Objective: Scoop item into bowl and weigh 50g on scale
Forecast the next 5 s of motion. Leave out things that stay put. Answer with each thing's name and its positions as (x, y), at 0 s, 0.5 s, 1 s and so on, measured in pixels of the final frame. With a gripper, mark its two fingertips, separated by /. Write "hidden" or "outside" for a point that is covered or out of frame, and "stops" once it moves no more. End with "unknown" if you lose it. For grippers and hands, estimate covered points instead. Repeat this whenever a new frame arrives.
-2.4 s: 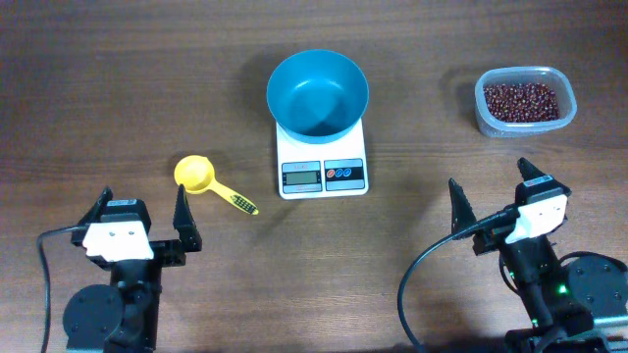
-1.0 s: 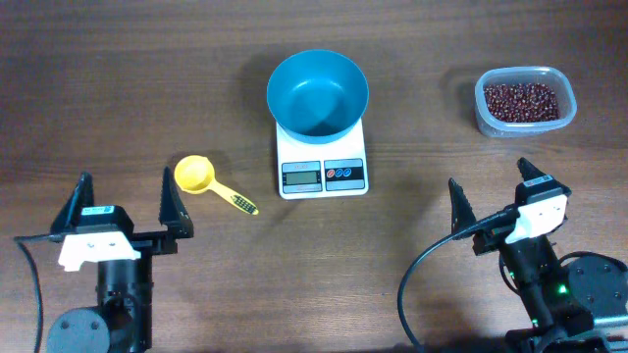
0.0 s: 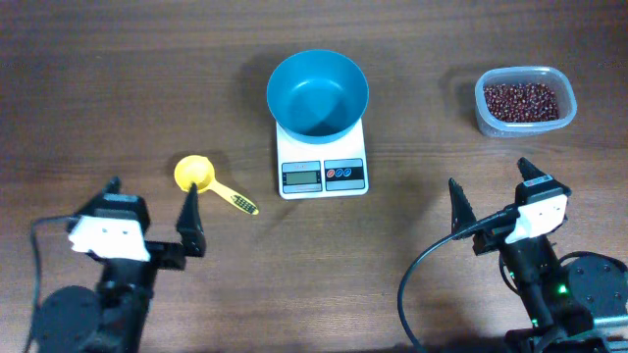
yellow measuring scoop: (210, 183) (210, 183) (210, 183) (210, 183) (210, 183) (205, 183) (187, 192) (207, 234) (248, 221) (252, 211) (254, 204)
left gripper: (116, 177)/(193, 183) (192, 123)/(192, 172) (224, 140)/(224, 178) (199, 147)/(132, 203) (203, 160)/(153, 206) (193, 169)/(172, 190) (164, 185)/(156, 195) (182, 239)/(179, 251) (228, 218)/(222, 229) (229, 210)/(224, 221) (231, 203)/(227, 215)
right gripper: (451, 178)/(521, 158) (451, 178)/(521, 158) (451, 178)/(521, 158) (451, 178)/(521, 158) (451, 178)/(521, 158) (451, 178)/(521, 158) (441, 193)/(498, 172) (397, 232)/(407, 209) (395, 132)/(398, 116) (398, 177)/(399, 166) (375, 213)/(375, 207)

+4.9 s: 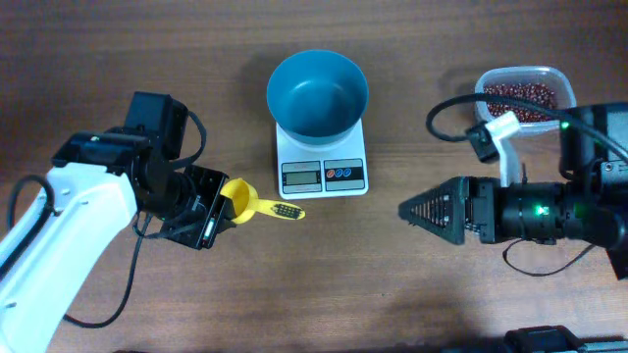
yellow measuring scoop: (254, 204) (254, 205) (265, 204) (267, 206) (426, 188) (531, 157) (524, 128) (489, 118) (484, 96) (481, 105) (481, 97)
left gripper: (231, 203)/(227, 215) (231, 204)/(227, 216) (242, 205)/(238, 219) (242, 202)/(238, 227) (184, 175)/(202, 213) (159, 158)/(184, 206) (176, 157)/(190, 211) (183, 155)/(193, 210) (202, 158)/(200, 212) (248, 198)/(210, 238) (249, 186)/(212, 228)
right gripper: (399, 213)/(399, 207) (279, 212)/(279, 205) (264, 204)/(264, 199) (271, 205)/(271, 200) (434, 201)/(437, 196) (540, 173)/(543, 168) (529, 134)/(530, 129) (492, 119)/(492, 114) (487, 99)/(487, 94) (485, 108)/(485, 103) (485, 100)/(485, 96)

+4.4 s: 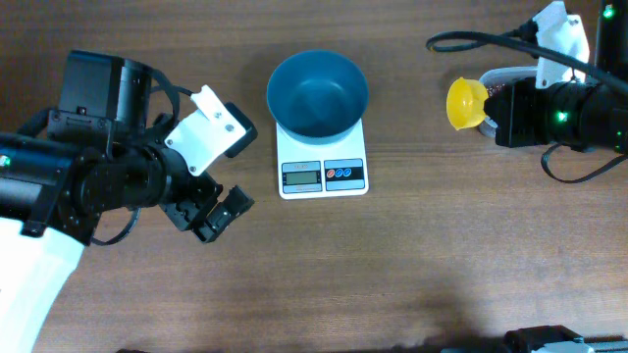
yellow measuring scoop: (481, 106) (481, 98) (482, 89) (488, 76) (491, 65) (491, 65) (491, 66) (498, 76) (506, 89) (513, 100) hidden
left gripper: (248, 199)/(210, 239) (249, 188)/(212, 229) (271, 174)/(240, 212) (336, 164)/(321, 185) (349, 176)/(339, 187) (349, 178)/(339, 189) (341, 184)/(313, 216) (312, 192)/(280, 232) (281, 200)/(246, 245) (251, 207)/(214, 258) (251, 207)/(214, 258)
right gripper: (485, 109)/(485, 104) (485, 101)/(485, 97) (486, 93)/(486, 88) (490, 80)/(491, 75) (493, 71)/(494, 66) (493, 71)/(494, 66) (492, 71)/(493, 67) (498, 82)/(499, 77) (506, 94)/(506, 89) (514, 105)/(514, 100) (533, 99)/(533, 94)

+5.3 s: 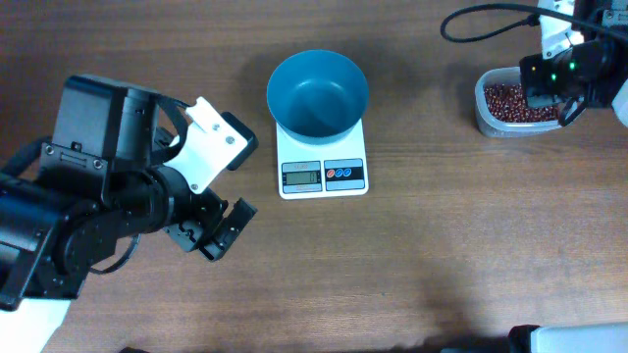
yellow measuring scoop: hidden (548, 96) (546, 98) (541, 100) (537, 102) (527, 105) (529, 108) (529, 107) (533, 105) (538, 102) (547, 98)
right gripper: (543, 96)/(543, 91) (545, 102)/(545, 97) (543, 104)/(543, 99) (539, 107)/(539, 102) (536, 110)/(536, 105) (521, 112)/(521, 107) (530, 121)/(530, 116) (531, 119)/(531, 114) (538, 116)/(539, 112) (546, 115)/(548, 110) (556, 115)/(558, 110)

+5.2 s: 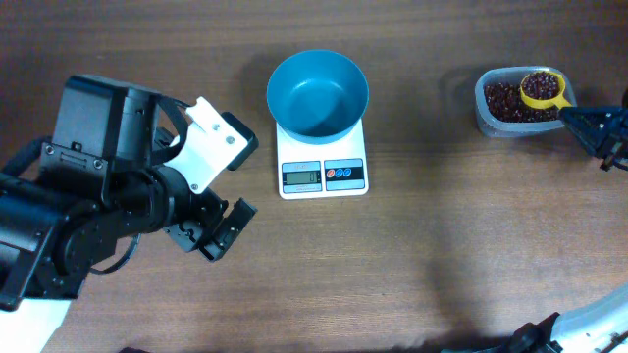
yellow measuring scoop: (551, 96) (531, 91) (501, 82) (422, 81) (374, 86) (354, 81) (347, 60) (344, 58) (341, 64) (335, 72) (339, 72)
right gripper: (559, 116)/(562, 110) (541, 111)/(544, 105) (513, 103)/(516, 97) (441, 99)/(443, 93) (396, 100)/(398, 94) (377, 97)/(379, 91) (368, 75)/(370, 70) (364, 74)/(365, 68) (360, 78)/(361, 73) (352, 83)/(353, 78) (356, 83)/(357, 78)

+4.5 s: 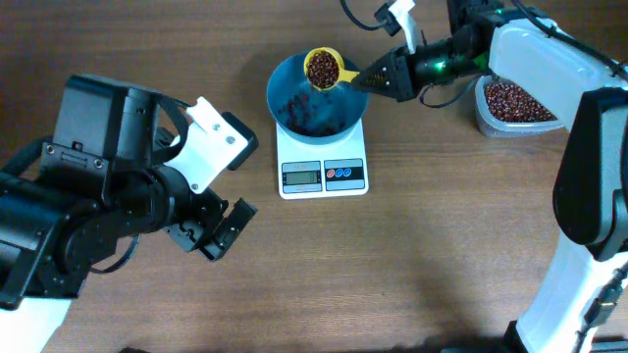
yellow measuring scoop: (335, 72) (339, 72) (344, 72) (336, 75) (334, 75) (333, 75) (331, 78) (336, 69) (415, 37) (492, 21) (423, 26)
right gripper: (352, 83)/(353, 78) (356, 83)/(357, 78) (360, 82)/(361, 77) (350, 85)/(351, 80) (348, 85)/(349, 80) (346, 86)/(347, 81) (345, 89)/(346, 84) (353, 81)/(354, 76) (433, 56)/(435, 50) (505, 43)/(508, 37) (436, 42)/(438, 37)

